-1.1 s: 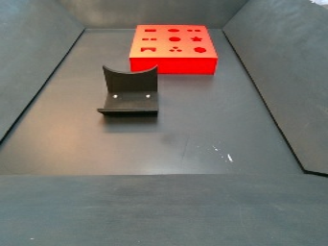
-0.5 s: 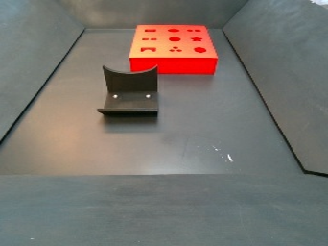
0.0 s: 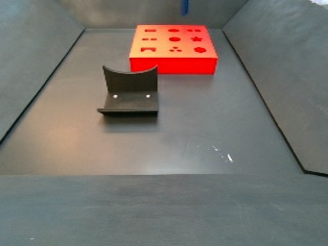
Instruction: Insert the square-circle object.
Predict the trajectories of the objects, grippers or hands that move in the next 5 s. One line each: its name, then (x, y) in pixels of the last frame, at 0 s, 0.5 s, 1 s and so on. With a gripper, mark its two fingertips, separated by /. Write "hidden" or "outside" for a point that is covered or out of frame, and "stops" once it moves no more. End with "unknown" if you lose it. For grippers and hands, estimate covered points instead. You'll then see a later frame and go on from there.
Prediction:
blue two-pronged square-circle peg: (185, 3) (186, 8) (187, 11) (191, 9) (194, 8) (197, 10) (198, 14) (197, 14) (196, 14) (196, 18) (195, 23)
robot gripper: outside outside (190, 7)/(185, 5) (192, 5)/(190, 3) (195, 3)/(194, 1) (198, 7)/(197, 5) (199, 11)/(198, 9) (198, 11)/(197, 9) (197, 12)/(196, 10) (196, 16)/(195, 14) (195, 22)/(195, 20)

